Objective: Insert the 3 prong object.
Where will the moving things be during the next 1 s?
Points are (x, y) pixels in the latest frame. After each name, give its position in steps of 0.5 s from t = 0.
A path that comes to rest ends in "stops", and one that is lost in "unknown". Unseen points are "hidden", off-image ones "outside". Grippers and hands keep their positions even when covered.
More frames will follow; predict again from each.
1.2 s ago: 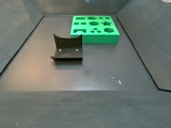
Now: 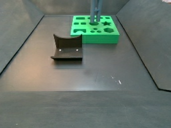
blue three-prong peg: (96, 10) (97, 12) (98, 14)

